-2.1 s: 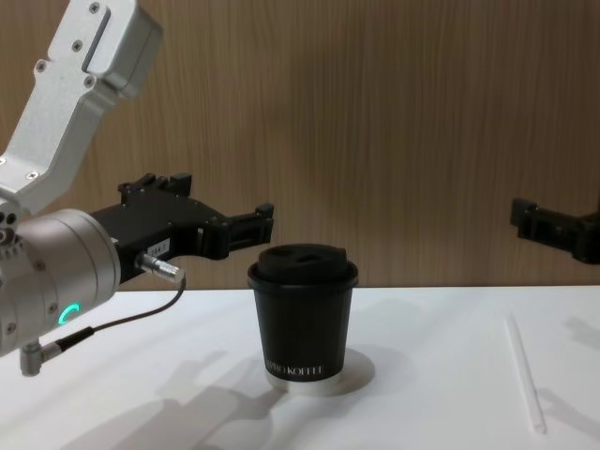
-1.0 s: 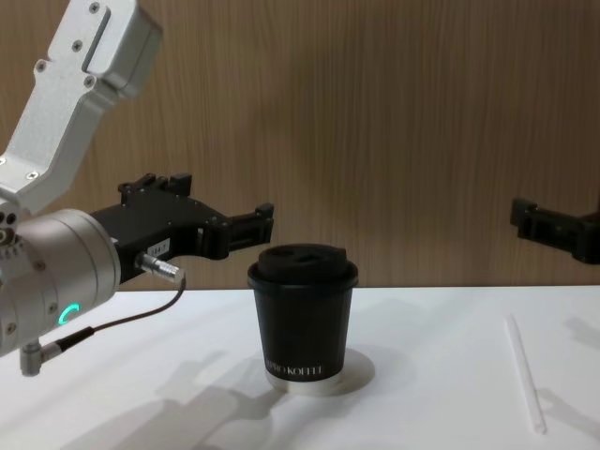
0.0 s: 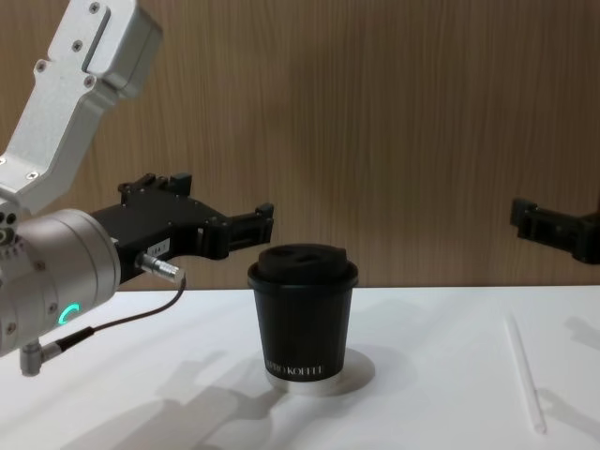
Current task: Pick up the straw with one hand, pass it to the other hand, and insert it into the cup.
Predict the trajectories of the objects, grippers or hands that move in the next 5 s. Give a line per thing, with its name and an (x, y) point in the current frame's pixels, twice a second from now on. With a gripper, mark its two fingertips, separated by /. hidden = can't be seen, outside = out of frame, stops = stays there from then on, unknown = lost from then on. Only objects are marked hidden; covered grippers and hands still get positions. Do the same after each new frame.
right gripper: (517, 212)/(598, 195) (517, 212)/(598, 195) (519, 217)/(598, 200) (532, 263)/(598, 245) (522, 296)/(591, 278) (506, 326)/(581, 307) (500, 344)/(576, 324) (500, 354)/(575, 333) (500, 364)/(574, 342) (500, 373)/(574, 350) (503, 381)/(573, 358)

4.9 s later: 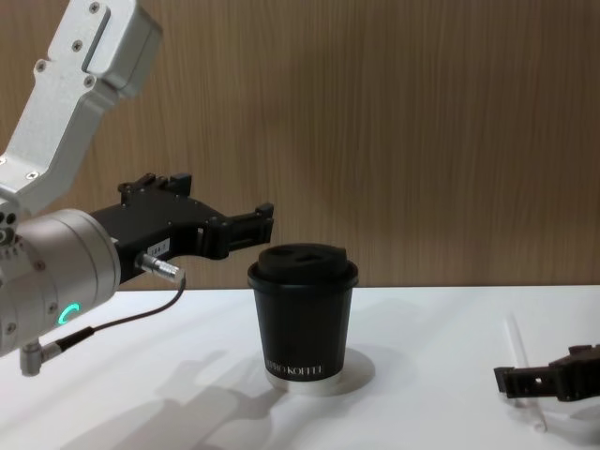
white straw: (525, 374) (524, 375) (522, 376) (519, 375) (517, 359) (527, 296) (531, 210) (532, 121) (529, 43) (466, 9) (397, 23)
right gripper: (501, 380)/(575, 356) (513, 384)/(565, 367) (526, 389)/(555, 379) (538, 391)/(551, 385) (549, 377)/(555, 373) (558, 315)/(563, 312) (563, 233)/(568, 230) (563, 151)/(568, 148) (554, 71)/(560, 67) (487, 34)/(493, 31) (420, 52)/(426, 49)

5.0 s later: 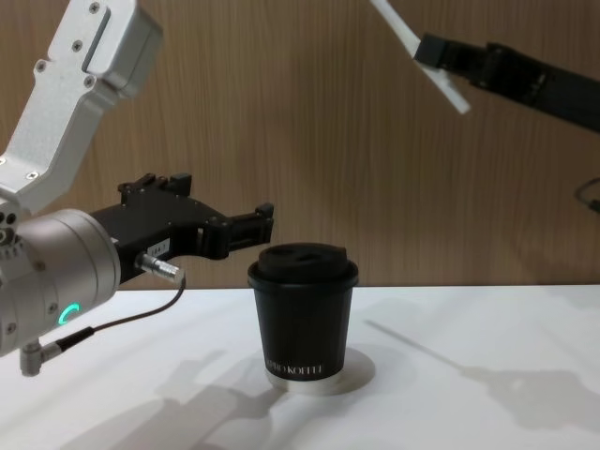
white straw: (397, 23) (380, 25) (367, 23) (357, 20) (346, 17) stops
left gripper: (266, 212)/(184, 182) (266, 212)/(184, 182) (269, 210)/(186, 181) (273, 208)/(191, 180) (278, 206)/(195, 179) (282, 160)/(203, 149) (288, 104)/(211, 112) (288, 47)/(218, 76) (278, 0)/(223, 51) (293, 0)/(243, 50) (309, 0)/(266, 35)
right gripper: (420, 52)/(426, 49) (403, 53)/(409, 50) (389, 49)/(395, 47) (376, 43)/(382, 40) (364, 36)/(369, 34) (360, 34)/(365, 33) stops

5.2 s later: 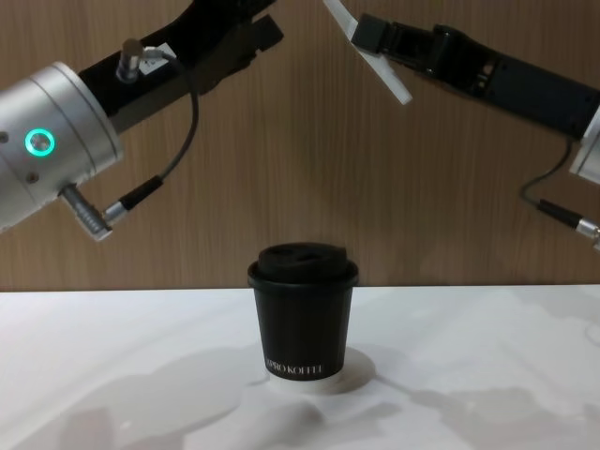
white straw: (342, 16) (342, 16) (342, 16) (342, 16) (337, 16) (325, 20) (310, 37) (310, 58) (305, 77) (287, 85) (268, 97)
left gripper: (316, 0)/(275, 29) (332, 0)/(292, 6) (330, 0)/(301, 0) (307, 0)/(294, 0) (287, 0)/(283, 0) (278, 0)/(274, 0) (275, 0)/(270, 0) (284, 3)/(280, 6) (289, 11)/(284, 16) (278, 23)/(273, 26) (264, 43)/(260, 44)
right gripper: (357, 33)/(363, 32) (357, 33)/(363, 32) (357, 33)/(363, 32) (357, 33)/(363, 32) (357, 32)/(363, 32) (355, 29)/(363, 33) (341, 21)/(366, 38) (332, 15)/(371, 44) stops

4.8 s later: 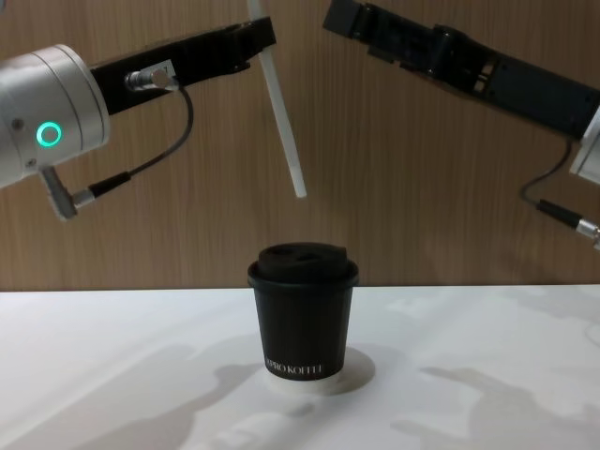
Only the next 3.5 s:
white straw: (274, 88) (261, 110) (258, 127) (259, 132) (264, 140) (268, 163) (269, 193) (270, 223)
left gripper: (268, 30)/(264, 32) (260, 63)/(255, 61) (260, 90)/(255, 88) (263, 99)/(258, 97) (267, 108)/(263, 105) (279, 115)/(261, 112) (294, 121)/(255, 119) (308, 127)/(248, 127)

